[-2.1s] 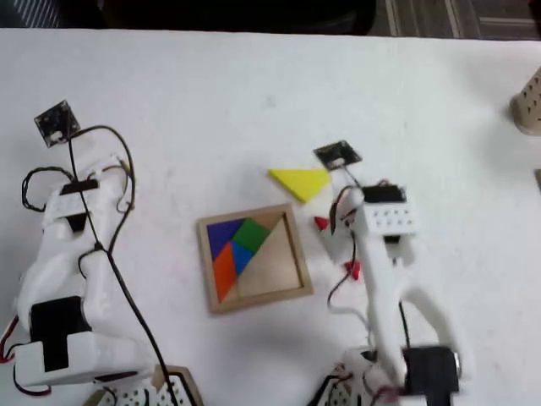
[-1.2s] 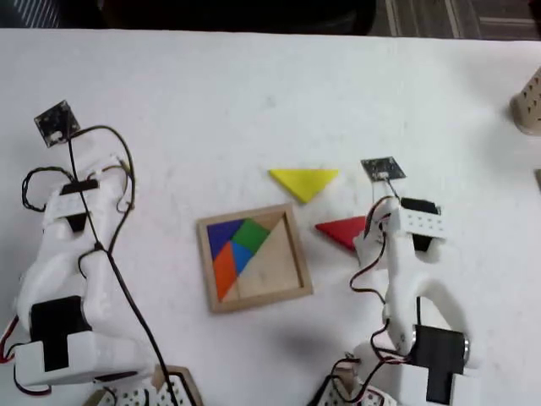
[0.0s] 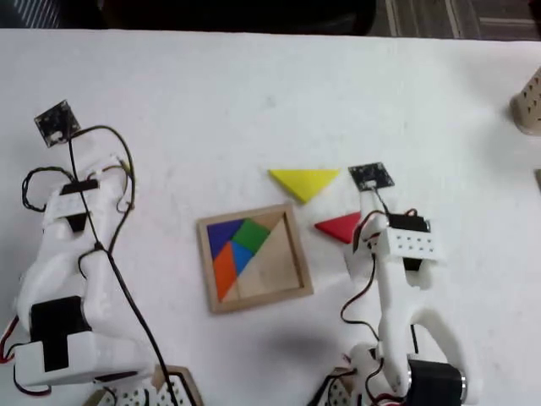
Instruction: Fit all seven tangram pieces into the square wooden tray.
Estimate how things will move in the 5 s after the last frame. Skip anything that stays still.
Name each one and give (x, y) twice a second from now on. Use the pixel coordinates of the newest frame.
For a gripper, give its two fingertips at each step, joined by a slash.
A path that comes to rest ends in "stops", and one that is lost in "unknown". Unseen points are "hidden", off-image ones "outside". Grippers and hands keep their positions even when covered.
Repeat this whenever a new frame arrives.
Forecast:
red triangle: (353, 232) (353, 231) (353, 222) (350, 218) stops
right gripper: (362, 269)/(374, 266) (372, 256)/(384, 256) (378, 221)/(389, 222) (369, 192)/(384, 192) (342, 204)/(367, 201) (331, 212)/(361, 208) (325, 214)/(359, 211) (324, 214)/(359, 211) (327, 214)/(362, 210) (330, 214)/(362, 209) (324, 218)/(355, 212)

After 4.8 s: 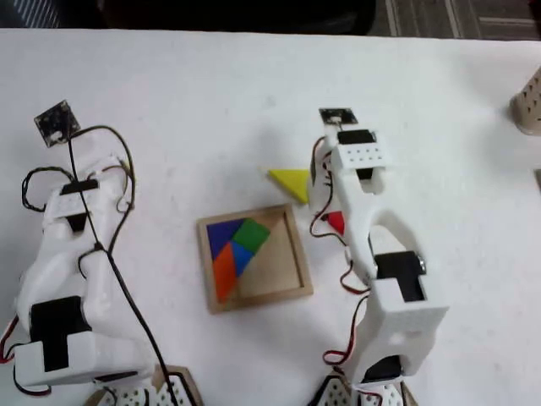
red triangle: (347, 217) (345, 216) (346, 216) (349, 216) (352, 216) (360, 216) (382, 217) (396, 226) (399, 233) (356, 237) (314, 241)
right gripper: (325, 217)/(357, 211) (322, 220)/(353, 214) (324, 219)/(354, 214) (327, 219)/(357, 214) (330, 219)/(359, 213) (339, 217)/(366, 213) (364, 214)/(389, 212) (380, 220)/(404, 220) (384, 226)/(407, 227) (341, 233)/(364, 230) (297, 240)/(320, 233)

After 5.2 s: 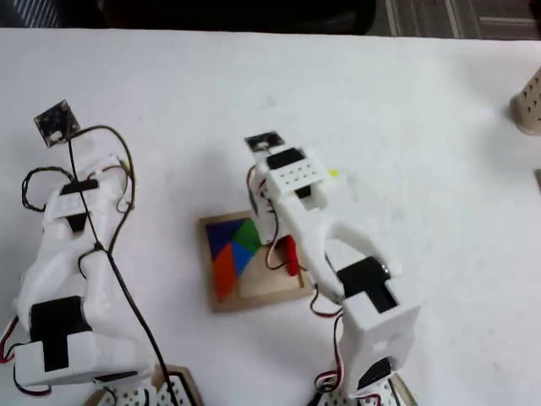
red triangle: (297, 243) (282, 246) (273, 243) (273, 243) (276, 247) (281, 252) stops
yellow triangle: (304, 182) (304, 182) (304, 182) (304, 182) (304, 182) (304, 182) (304, 182) (304, 182) (304, 182) (302, 181) (309, 207)
left gripper: (110, 184)/(120, 180) (110, 184)/(120, 180) (120, 186)/(130, 183) (210, 218)/(220, 218) (254, 236)/(264, 237) (262, 239)/(272, 241) (182, 203)/(192, 201) (152, 188)/(162, 184) stops
right gripper: (280, 243)/(303, 234) (261, 252)/(288, 239) (311, 222)/(340, 211) (361, 235)/(381, 233) (385, 244)/(400, 245) (390, 248)/(403, 250) (373, 232)/(393, 232) (336, 211)/(353, 197) (310, 197)/(316, 170) (302, 191)/(304, 167) (313, 211)/(315, 193)

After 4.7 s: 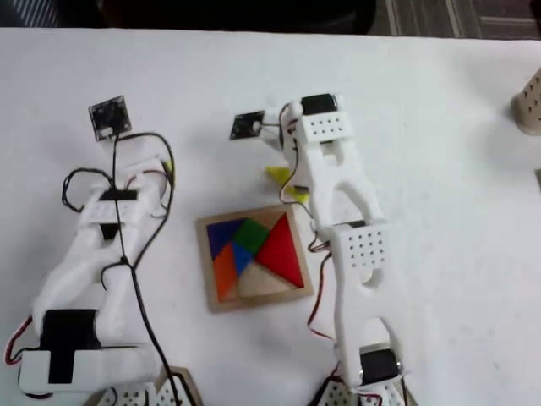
red triangle: (281, 252) (281, 252) (281, 252) (281, 252) (281, 252) (280, 252) (281, 249) (289, 235) (293, 228) stops
yellow triangle: (301, 181) (315, 224) hidden (322, 242) (322, 242) (322, 242) (323, 241) (331, 239) (335, 238) hidden hidden
square wooden tray: (255, 258) (255, 258) (255, 258) (255, 258) (255, 258) (255, 258) (253, 253) (260, 234) (264, 223) stops
purple triangle: (221, 234) (221, 234) (221, 234) (221, 234) (221, 234) (221, 234) (224, 226) (240, 203) (250, 189) stops
green square: (251, 235) (251, 235) (251, 235) (251, 235) (251, 235) (251, 235) (253, 229) (266, 213) (273, 204) stops
small blue triangle: (241, 256) (241, 256) (241, 256) (241, 256) hidden (240, 255) (240, 248) (250, 228) (255, 216) stops
orange parallelogram: (224, 271) (224, 271) (224, 271) (224, 271) (224, 271) (224, 270) (223, 261) (232, 234) (237, 219) stops
left gripper: (154, 186)/(164, 183) (154, 185)/(164, 182) (154, 185)/(164, 182) (154, 185)/(164, 182) (150, 183)/(160, 180) (129, 175)/(139, 171) (115, 172)/(125, 167) stops
right gripper: (300, 189)/(301, 168) (322, 225)/(324, 209) (325, 258)/(336, 237) (311, 280)/(325, 259) (283, 319)/(287, 304) (267, 318)/(268, 307) (259, 308)/(260, 298) (262, 292)/(264, 282) (272, 279)/(277, 267) (292, 271)/(301, 254) (311, 263)/(325, 241)

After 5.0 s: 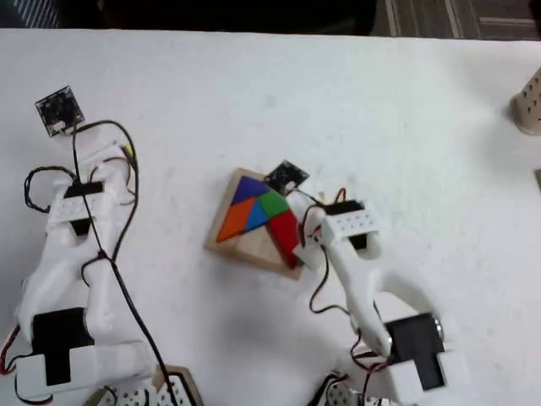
right gripper: (311, 263)/(325, 241) (312, 249)/(334, 232) (313, 237)/(342, 224) (313, 236)/(343, 226) (313, 240)/(344, 230) (313, 237)/(344, 228) (312, 233)/(343, 226) (311, 232)/(343, 227) (313, 242)/(342, 230) stops

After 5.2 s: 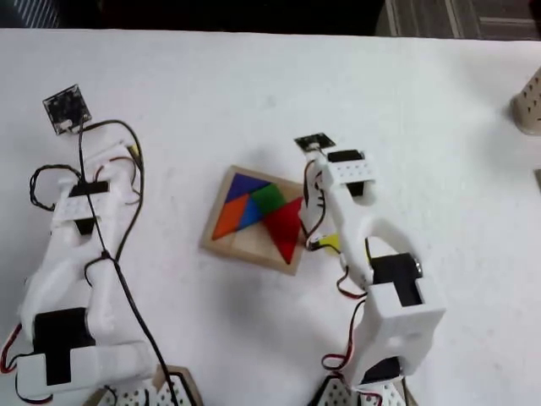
yellow triangle: (347, 239) (343, 242) (344, 244) (345, 246) (347, 250) (353, 261) (361, 267) (364, 266) (361, 264) (355, 260) (352, 258)
right gripper: (314, 246)/(343, 232) (309, 244)/(338, 230) (310, 248)/(338, 232) (311, 247)/(339, 232) (317, 249)/(345, 235) (327, 259)/(354, 244) (329, 285)/(356, 265) (334, 278)/(363, 260) (330, 275)/(359, 256) (323, 269)/(354, 251) (321, 261)/(353, 248)

